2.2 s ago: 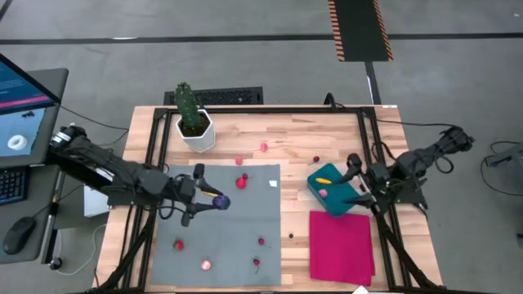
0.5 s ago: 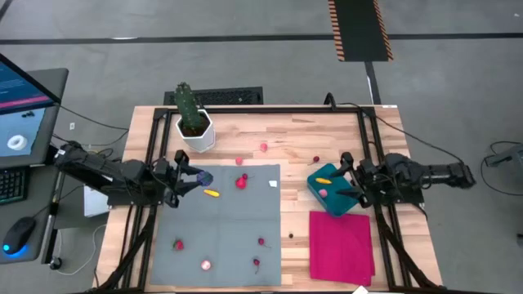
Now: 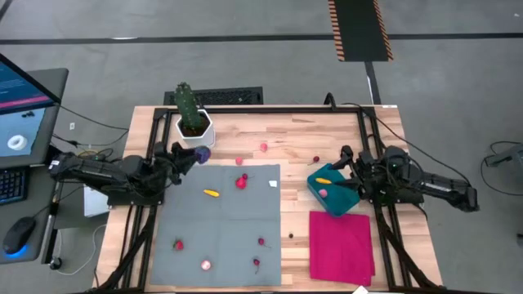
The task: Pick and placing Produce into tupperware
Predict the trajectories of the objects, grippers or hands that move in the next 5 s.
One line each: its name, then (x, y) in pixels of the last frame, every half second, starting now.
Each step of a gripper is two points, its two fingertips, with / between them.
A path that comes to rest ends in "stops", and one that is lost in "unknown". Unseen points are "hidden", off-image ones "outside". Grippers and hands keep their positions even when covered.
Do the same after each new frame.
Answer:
purple toy cabbage: (202, 154) (203, 156) (207, 163) (211, 170) (231, 170) (267, 172) (297, 173) (312, 174) (317, 176) (322, 178) (324, 179)
robot's left gripper: (201, 148)/(201, 154) (203, 152)/(202, 157) (206, 160)/(205, 167) (211, 165)/(210, 172) (229, 162)/(231, 171) (271, 168)/(271, 177) (299, 168)/(301, 176) (322, 173)/(324, 181) (323, 173)/(325, 184) (330, 180)/(327, 194) (322, 173)/(318, 190)
robot's right gripper: (334, 182)/(328, 168) (334, 183)/(327, 169) (334, 184)/(327, 169) (334, 184)/(327, 169) (333, 183)/(327, 168) (341, 186)/(332, 171) (349, 179)/(340, 163) (363, 186)/(350, 169) (366, 193)/(351, 177) (359, 196)/(344, 182) (360, 201)/(345, 187)

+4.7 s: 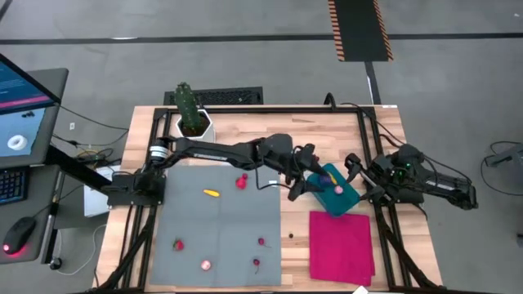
robot's left gripper: (328, 177)/(325, 192) (311, 174)/(306, 193) (258, 168)/(254, 187) (232, 174)/(229, 190) (222, 179)/(218, 194) (213, 173)/(210, 188) (204, 170)/(202, 184) (204, 169)/(203, 183) (205, 174)/(203, 187) (205, 175)/(203, 189) (205, 171)/(204, 184)
robot's right gripper: (359, 199)/(344, 184) (361, 203)/(346, 188) (356, 201)/(342, 186) (355, 201)/(342, 186) (362, 205)/(348, 189) (342, 198)/(332, 181) (326, 189)/(320, 174) (306, 211)/(301, 194) (290, 227)/(289, 209) (289, 230)/(289, 213) (290, 235)/(291, 218)

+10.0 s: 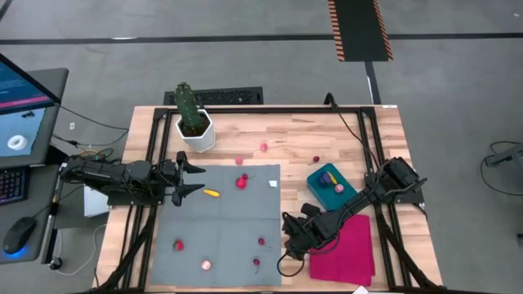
small dark blueberry: hidden hidden hidden (244, 207) (266, 202) (298, 189) (333, 168) (343, 166) (335, 166) (330, 171) (332, 179)
robot's right gripper: (292, 233)/(294, 229) (280, 230)/(281, 226) (257, 222)/(257, 217) (244, 212)/(244, 208) (261, 207)/(260, 201) (307, 186)/(306, 180) (342, 164)/(341, 159) (347, 165)/(345, 162) (336, 171)/(335, 168) (330, 166)/(330, 164) (331, 178)/(332, 176)

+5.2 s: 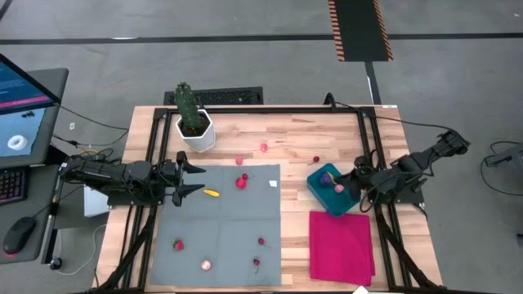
robot's left gripper: (206, 172)/(205, 185) (206, 172)/(205, 185) (206, 172)/(205, 185) (206, 172)/(205, 185) (205, 166)/(205, 178) (201, 157)/(199, 164) (200, 155)/(199, 161) (202, 169)/(201, 181) (208, 172)/(210, 185) (208, 177)/(210, 190) (211, 184)/(212, 197)
robot's right gripper: (334, 180)/(335, 178) (335, 190)/(337, 187) (330, 190)/(334, 186) (330, 194)/(325, 179) (310, 203)/(309, 188) (302, 196)/(303, 183) stops

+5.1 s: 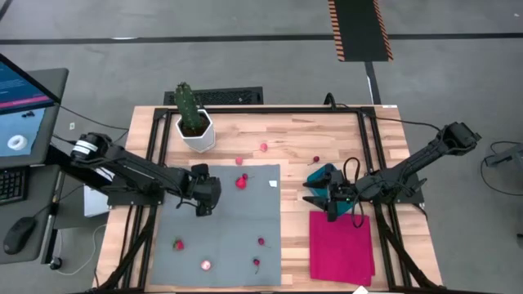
robot's left gripper: (212, 185)/(213, 198) (213, 186)/(214, 199) (212, 186)/(213, 198) (209, 184)/(211, 196) (211, 188)/(212, 200) (213, 190)/(213, 199) (209, 193)/(209, 198) (203, 179)/(205, 192) (203, 183)/(207, 199) (209, 179)/(211, 196) (209, 180)/(211, 193)

